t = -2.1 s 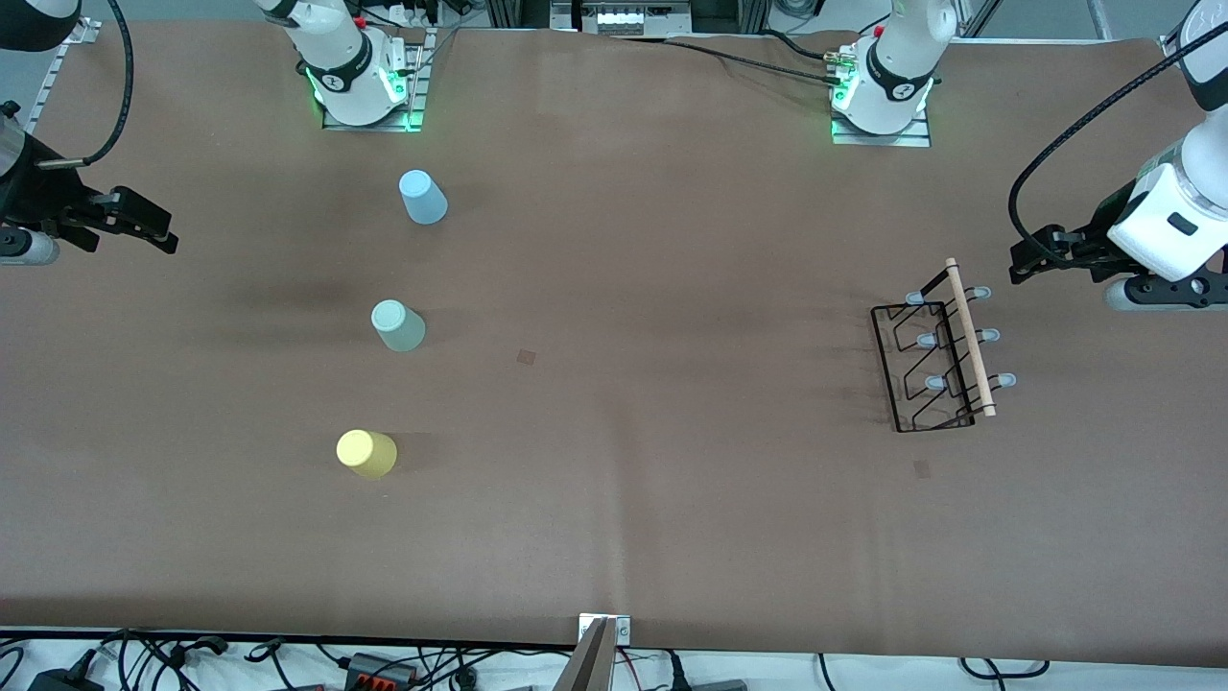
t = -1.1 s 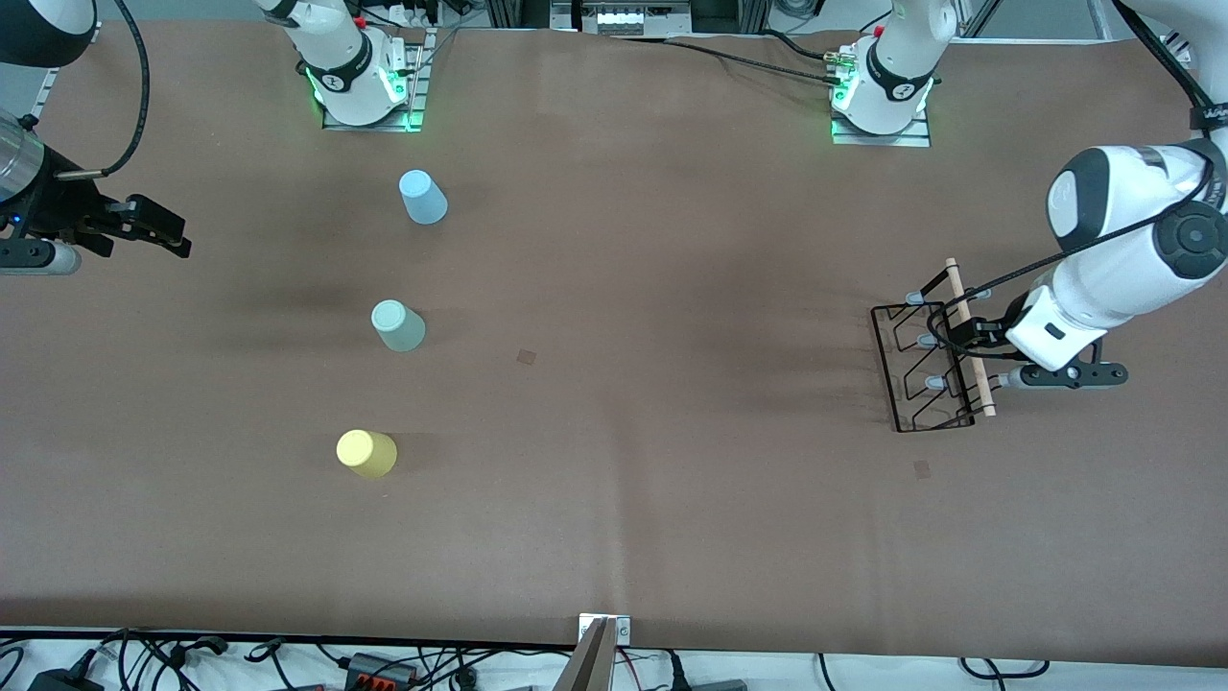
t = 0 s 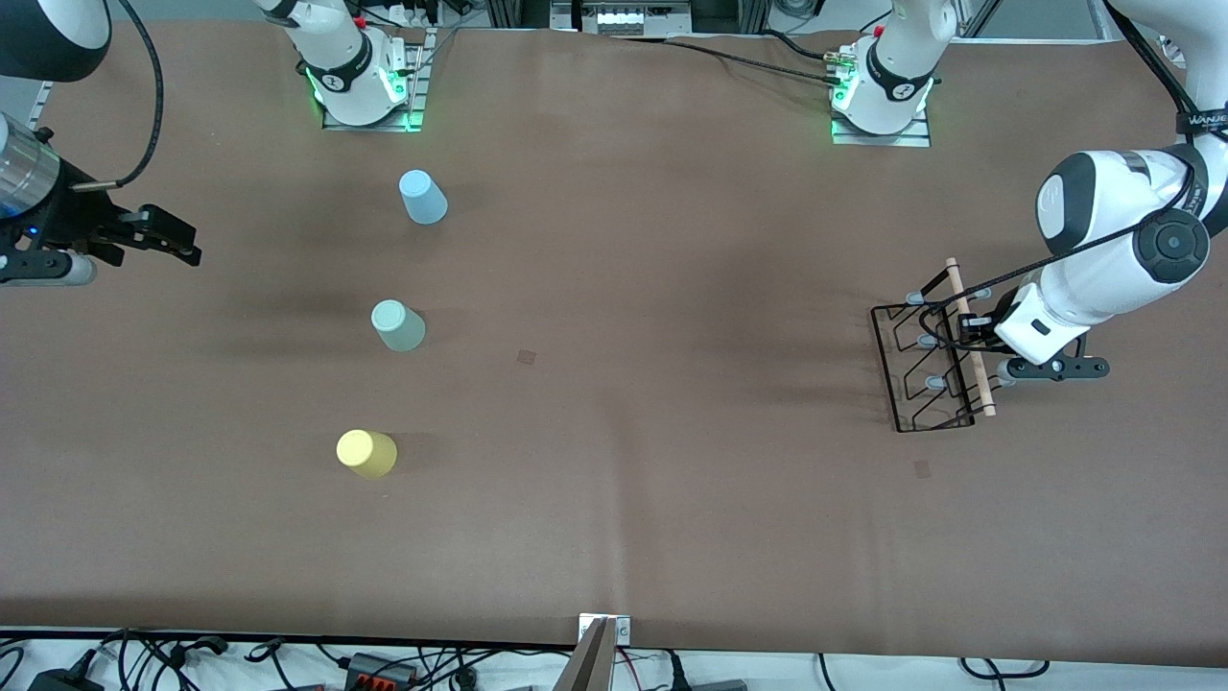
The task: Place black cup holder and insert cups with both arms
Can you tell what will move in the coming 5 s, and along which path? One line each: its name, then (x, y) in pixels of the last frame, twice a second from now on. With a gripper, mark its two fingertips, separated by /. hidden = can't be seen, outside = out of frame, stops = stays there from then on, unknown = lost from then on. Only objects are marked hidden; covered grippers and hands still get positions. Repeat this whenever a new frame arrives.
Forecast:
black wire cup holder with wooden handle: (940, 353) (942, 351) (900, 344) (786, 321) (666, 298) (635, 292) (624, 294) (619, 300) stops
pale green cup: (397, 324) (397, 324) (397, 324) (397, 324) (397, 324) (397, 324) (395, 328) (392, 333) (424, 306) (467, 269) hidden
robot's left gripper: (962, 341)/(985, 341) (968, 341)/(977, 340) (934, 336)/(943, 336) (813, 311)/(823, 312) (678, 284)/(688, 284) (627, 276)/(636, 277) (619, 278)/(628, 278) (611, 286)/(620, 286) (617, 292)/(655, 292) (739, 305)/(804, 308) (914, 318)/(984, 324)
robot's right gripper: (124, 260)/(195, 259) (199, 279)/(265, 274) (299, 306)/(357, 301) (348, 309)/(401, 310) (364, 314)/(414, 318) (365, 315)/(414, 321) (368, 317)/(410, 322) (370, 325)/(404, 329) (357, 322)/(395, 326) (425, 267)/(466, 267) (510, 215)/(550, 209)

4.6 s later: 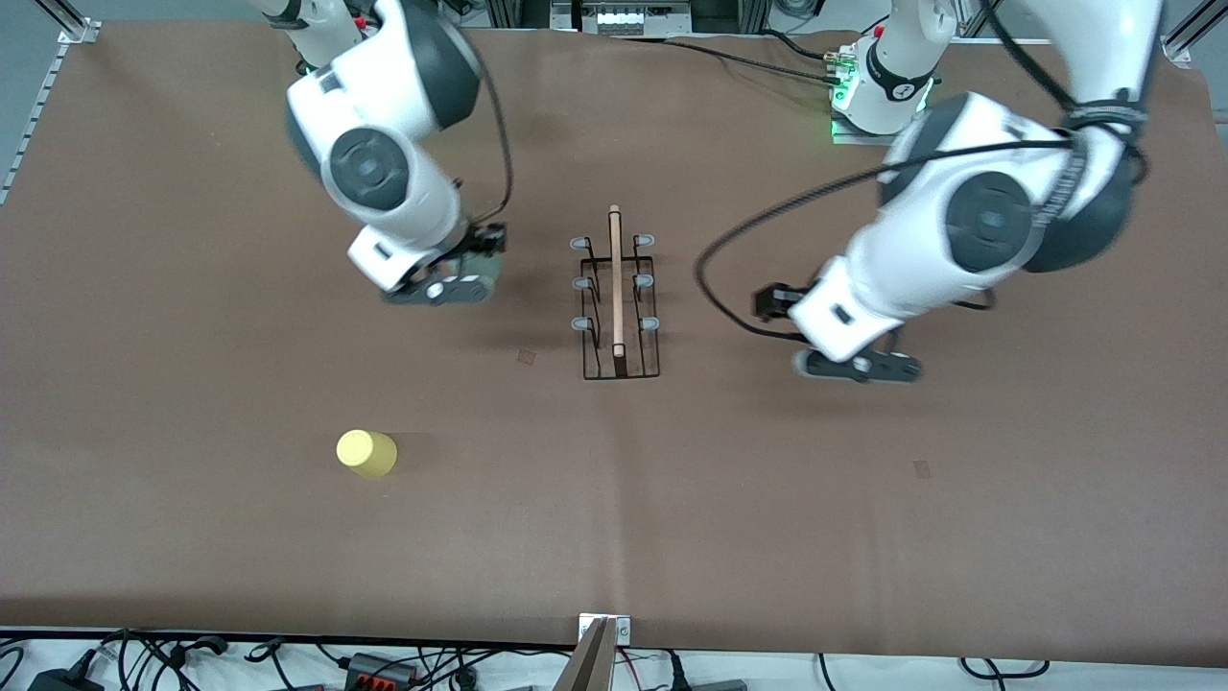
pale green cup: (476, 261) hidden hidden hidden hidden (581, 253) stops
robot's left gripper: (767, 314)/(832, 319) (955, 308)/(1027, 311) (989, 294)/(1060, 293) (988, 281)/(1059, 280) (984, 278)/(1056, 278) (990, 278)/(1062, 278) stops
robot's right gripper: (444, 253)/(485, 252) (522, 213)/(562, 206) (548, 224)/(586, 217) (555, 226)/(592, 219) (554, 239)/(596, 232) (500, 276)/(559, 283) (333, 390)/(386, 410) (320, 441)/(372, 451) (328, 451)/(380, 457) (329, 452)/(382, 455) (340, 454)/(376, 456)

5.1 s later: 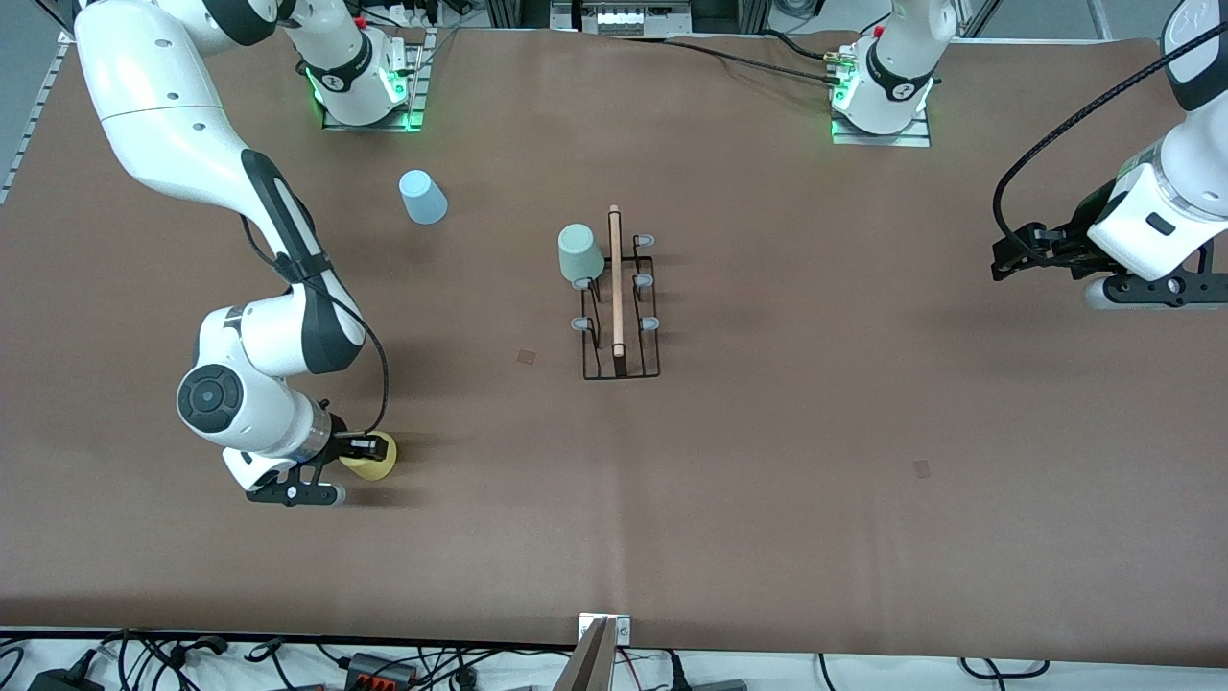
yellow cup: (366, 453) (407, 405) (480, 362) (553, 318) (576, 314) (584, 322) (589, 328) stops
robot's right gripper: (341, 453)/(377, 455) (377, 408)/(417, 407) (495, 325)/(537, 323) (544, 312)/(584, 311) (553, 321)/(593, 319) (561, 320)/(600, 319) (567, 323)/(605, 321) (555, 325)/(610, 322) (489, 328)/(552, 331) (337, 362)/(404, 370) (225, 361)/(298, 368)

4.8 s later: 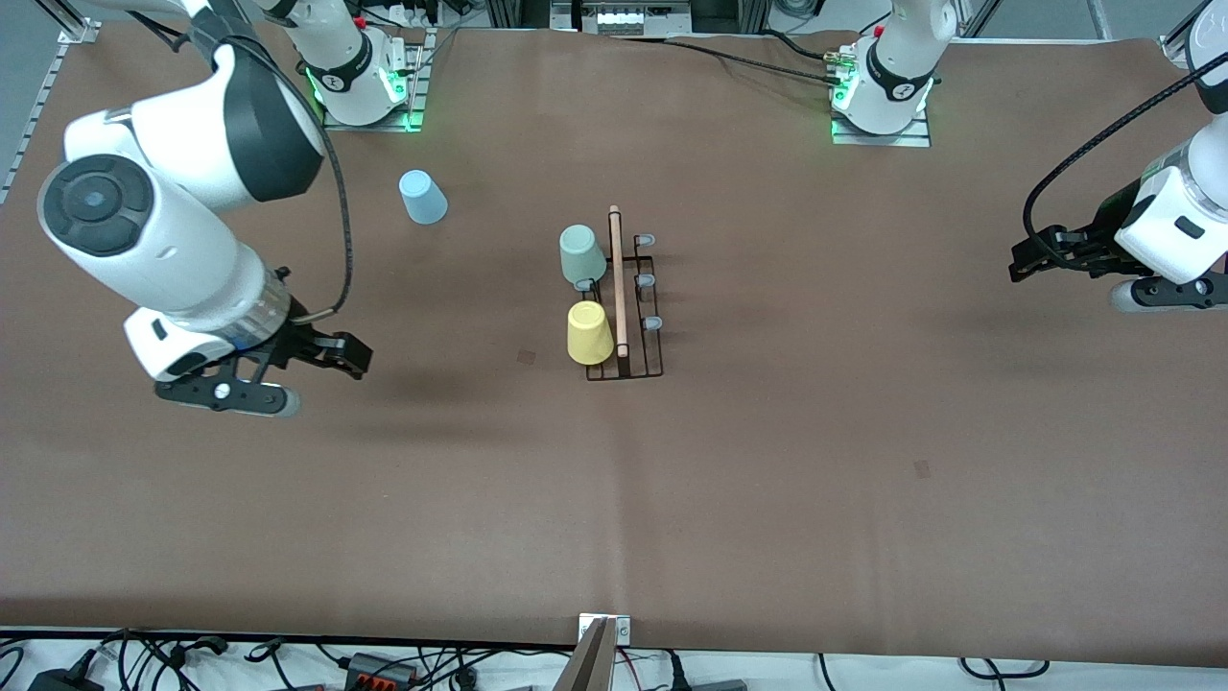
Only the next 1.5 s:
robot's right gripper: (288, 363)/(357, 372) (120, 345)/(195, 351) (69, 297)/(147, 303) (91, 268)/(166, 272)

